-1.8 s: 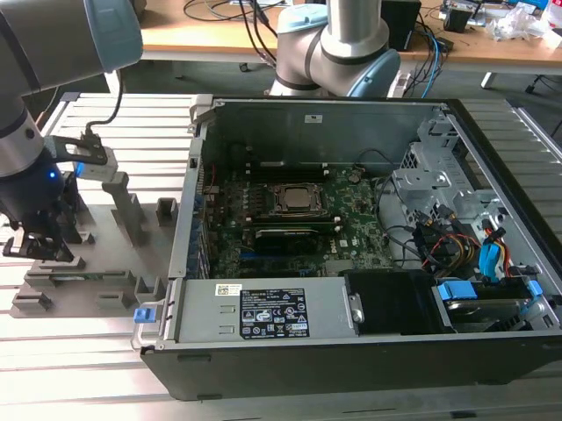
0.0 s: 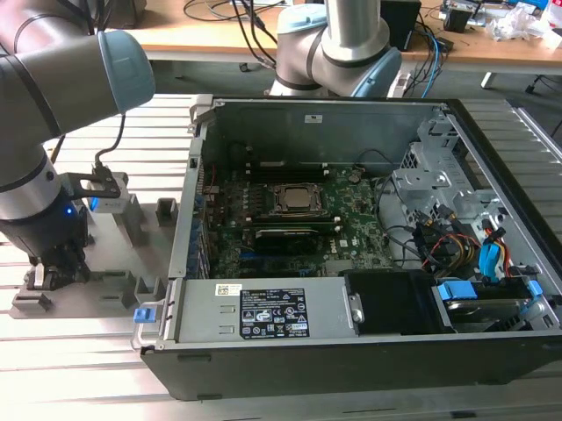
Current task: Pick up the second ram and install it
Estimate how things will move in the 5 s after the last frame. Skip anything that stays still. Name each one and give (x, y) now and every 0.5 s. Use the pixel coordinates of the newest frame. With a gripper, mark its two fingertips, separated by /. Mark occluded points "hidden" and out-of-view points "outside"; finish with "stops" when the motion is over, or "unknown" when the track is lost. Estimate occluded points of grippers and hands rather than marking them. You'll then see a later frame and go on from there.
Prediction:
green RAM stick: (79, 276) (78, 276) (77, 275) (76, 274) (75, 273) (71, 269) (69, 268) (68, 265) (66, 262) (64, 259) (61, 256)
gripper: (86, 285)/(84, 291) (85, 287)/(84, 289) (85, 287)/(84, 289) (84, 286)/(83, 288) (83, 284)/(82, 286) (80, 280)/(79, 282) (78, 278)/(77, 280) (77, 276)/(76, 278) (75, 273)/(74, 275) (73, 271)/(72, 273) (71, 268)/(70, 271)

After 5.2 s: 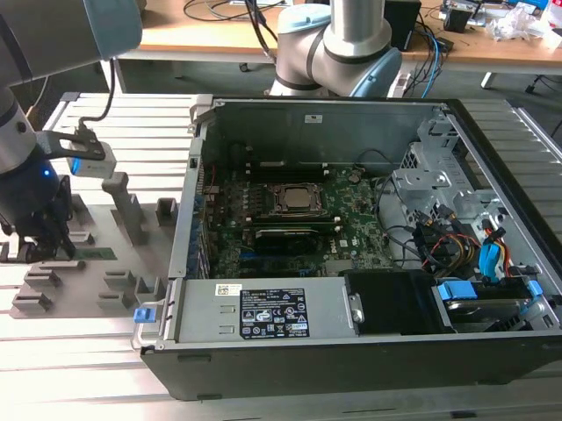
green RAM stick: (61, 254) (57, 250) (53, 246) (49, 240) (46, 236) (42, 232) (36, 226) (29, 216) (22, 205) (15, 195) (9, 186)
gripper: (70, 267)/(69, 269) (67, 262)/(66, 265) (64, 259)/(63, 262) (61, 255)/(60, 257) (58, 250)/(57, 253) (55, 247)/(54, 249) (49, 240)/(48, 242) (41, 229)/(40, 231) (35, 221)/(34, 224) (29, 213)/(27, 216) (21, 203)/(20, 206)

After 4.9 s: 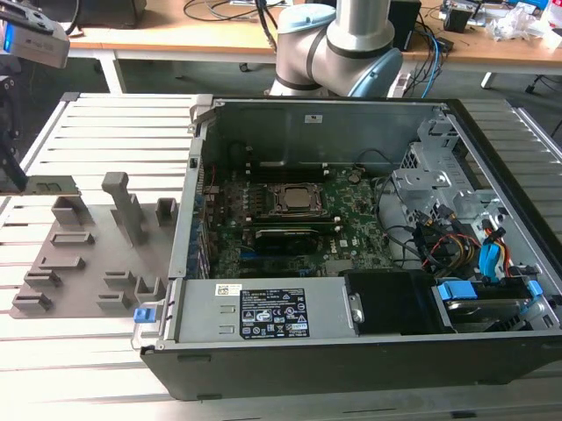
green RAM stick: (9, 186) (12, 184) (32, 184) (54, 183) (73, 183) (96, 183) (118, 183) (141, 182) (159, 182) (175, 182) (198, 182)
gripper: (22, 204)/(21, 207) (22, 203)/(21, 206) (41, 203)/(40, 205) (65, 202)/(64, 205) (82, 202)/(81, 204) (105, 201)/(104, 204) (126, 200)/(125, 203) (148, 200)/(147, 202) (164, 199)/(164, 202) (182, 198)/(182, 201) (201, 198)/(201, 200)

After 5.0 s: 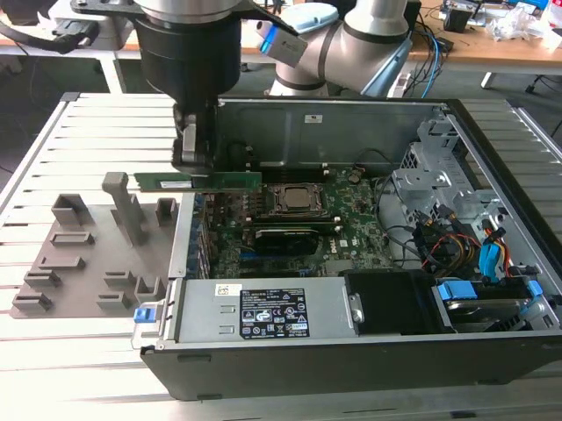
green RAM stick: (198, 182) (229, 182) (247, 180) (263, 179) (281, 177) (294, 176) (301, 176) (309, 175) (317, 175) stops
gripper: (201, 198)/(201, 200) (226, 197)/(226, 199) (252, 196)/(252, 198) (265, 195)/(265, 198) (285, 194)/(286, 196) (299, 173)/(300, 176) (316, 176)/(316, 178) (318, 184)/(319, 186) stops

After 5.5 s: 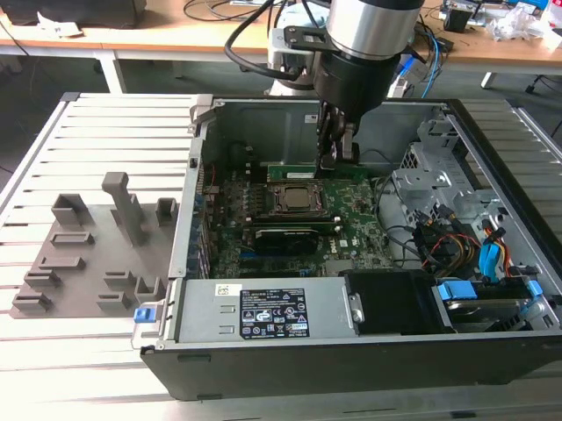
green RAM stick: (318, 173) (317, 174) (316, 176) (316, 177) (314, 173) (312, 171) (312, 172) (311, 173) (310, 174) (309, 176) (308, 179)

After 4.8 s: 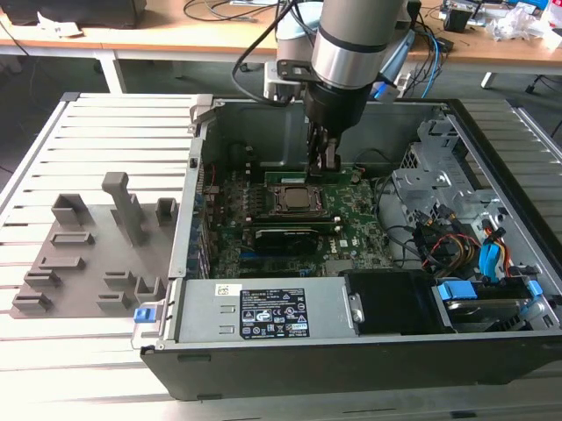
green RAM stick: (308, 178) (308, 181) (307, 185) (306, 188) (305, 191) (304, 194) (298, 203) (293, 209) (291, 213) stops
gripper: (309, 186)/(309, 188) (308, 190)/(308, 192) (308, 192)/(308, 194) (308, 194)/(308, 196) (307, 197)/(307, 199) (306, 203)/(307, 205) (299, 213)/(299, 215) (296, 218)/(297, 220) stops

